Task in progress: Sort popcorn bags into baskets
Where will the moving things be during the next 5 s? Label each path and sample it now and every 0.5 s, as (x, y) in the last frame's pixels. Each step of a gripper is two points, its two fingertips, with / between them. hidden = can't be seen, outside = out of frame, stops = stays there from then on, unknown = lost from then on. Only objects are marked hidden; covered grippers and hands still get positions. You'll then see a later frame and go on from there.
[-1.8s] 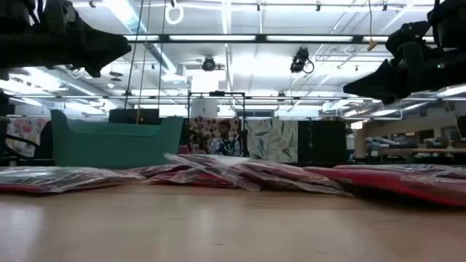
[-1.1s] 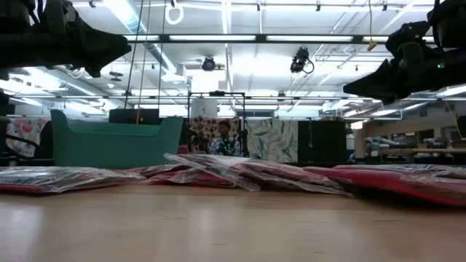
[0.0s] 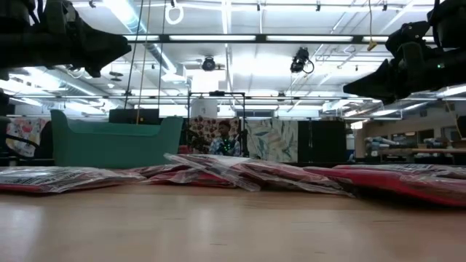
robot's left gripper: (131, 49)/(128, 42) (131, 49)/(128, 42) (131, 49)/(128, 42) (131, 49)/(128, 42) (129, 42)/(127, 33) (126, 28)/(122, 17) (133, 45)/(126, 31) (137, 103)/(132, 91) (177, 113)/(171, 104) (177, 138)/(160, 151) (183, 144)/(167, 163)

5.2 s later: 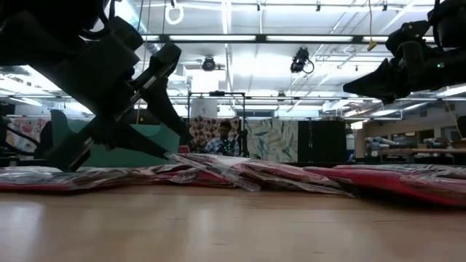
red popcorn bag: (195, 175) (195, 175) (197, 175) (199, 175) (199, 175) (200, 175) (200, 175) (204, 175) (211, 173) (213, 171) (209, 166)
red popcorn bag: (262, 174) (266, 173) (271, 173) (284, 171) (284, 176) (284, 176) (285, 176) (288, 176) (294, 174) (297, 173) (299, 176)
robot's left gripper: (190, 139)/(175, 159) (200, 143)/(183, 162) (204, 151)/(192, 162) (217, 117)/(216, 118) (191, 96)/(191, 97) (212, 144)/(203, 151) (204, 154)/(185, 167) (203, 162)/(185, 177) (206, 173)/(194, 184) (201, 149)/(201, 150) (138, 153)/(137, 154)

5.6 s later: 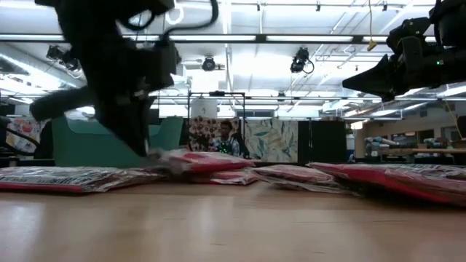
red popcorn bag: (205, 161) (184, 137) (164, 112) (144, 88) (120, 105) (100, 120) (109, 130) (122, 132) (111, 131) (98, 129) (91, 125)
robot's left gripper: (148, 151)/(147, 151) (159, 69)/(159, 69) (142, 35)/(142, 35) (132, 54)/(132, 54) (113, 72)/(114, 72) (91, 89)/(91, 89) (96, 102)/(95, 102) (111, 103)/(111, 103) (105, 103)/(105, 103) (72, 92)/(72, 92) (72, 85)/(72, 85)

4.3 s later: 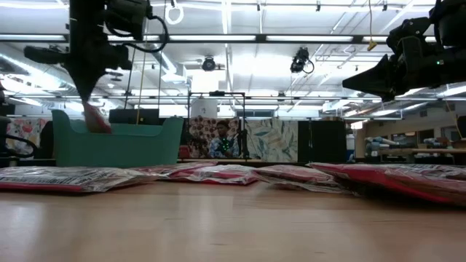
red popcorn bag: (100, 130) (94, 126) (87, 122) (106, 131) hidden hidden hidden hidden hidden hidden hidden
robot's left gripper: (82, 100)/(82, 100) (76, 82)/(76, 82) (81, 88)/(81, 88) (102, 100)/(90, 102) (118, 95)/(102, 101) (128, 98)/(118, 100) (134, 100)/(127, 99) (153, 126)/(145, 128) (180, 134)/(173, 137) (203, 142)/(198, 145) (207, 161)/(203, 162)

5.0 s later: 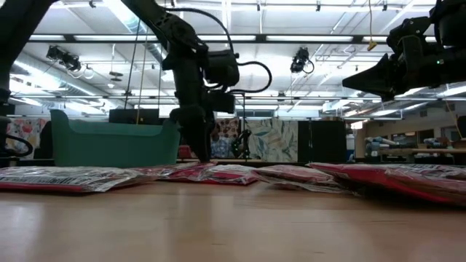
red popcorn bag: (166, 172) (159, 172) (161, 163) (166, 141) (165, 113) (157, 77) (151, 73) (140, 101) (147, 120) hidden hidden
teal plastic basket: (116, 143) (116, 143) (116, 143) (116, 143) (116, 143) (116, 143) (116, 143) (118, 144) (127, 144) (133, 145) (137, 145)
robot's left gripper: (207, 161)/(203, 162) (206, 170)/(203, 170) (202, 153)/(202, 153) (187, 103)/(187, 103) (166, 68)/(166, 68) (152, 37)/(152, 37) (144, 40)/(144, 40) (146, 70)/(146, 70) (145, 105)/(145, 105) (136, 114)/(138, 114) (131, 111)/(134, 110)

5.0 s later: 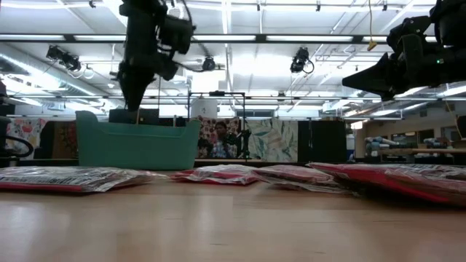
red popcorn bag: (71, 179) (71, 179) (71, 179) (71, 179) (71, 179) (71, 179) (71, 179) (71, 178) (79, 161) (87, 139) (95, 122)
robot's left gripper: (131, 111)/(134, 110) (149, 95)/(144, 91) (123, 85)/(116, 80) (58, 130)/(35, 136) (18, 120)/outside (6, 130)/outside outside outside outside (1, 113)/(1, 113) (48, 68)/(48, 68)

